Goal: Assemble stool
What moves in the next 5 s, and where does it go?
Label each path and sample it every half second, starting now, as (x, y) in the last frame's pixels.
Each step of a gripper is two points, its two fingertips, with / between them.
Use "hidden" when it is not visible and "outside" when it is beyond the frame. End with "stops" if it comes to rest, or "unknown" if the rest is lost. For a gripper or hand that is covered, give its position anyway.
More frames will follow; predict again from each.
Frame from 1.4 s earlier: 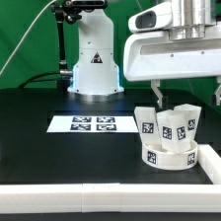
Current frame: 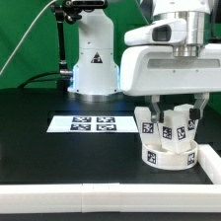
white stool leg: (174, 132) (174, 132) (174, 132) (178, 132) (182, 132) (182, 132) (181, 133) (182, 133) (184, 133) (188, 133) (190, 131)
gripper: (161, 122)/(193, 119) (169, 121)/(186, 120) (167, 121)/(186, 120) (170, 120)/(190, 121) (173, 119)/(190, 121) (174, 119)/(187, 122) (178, 119)/(181, 121) (180, 119)/(173, 121) (185, 119)/(175, 122) (191, 118)/(179, 121) (195, 117)/(180, 121)

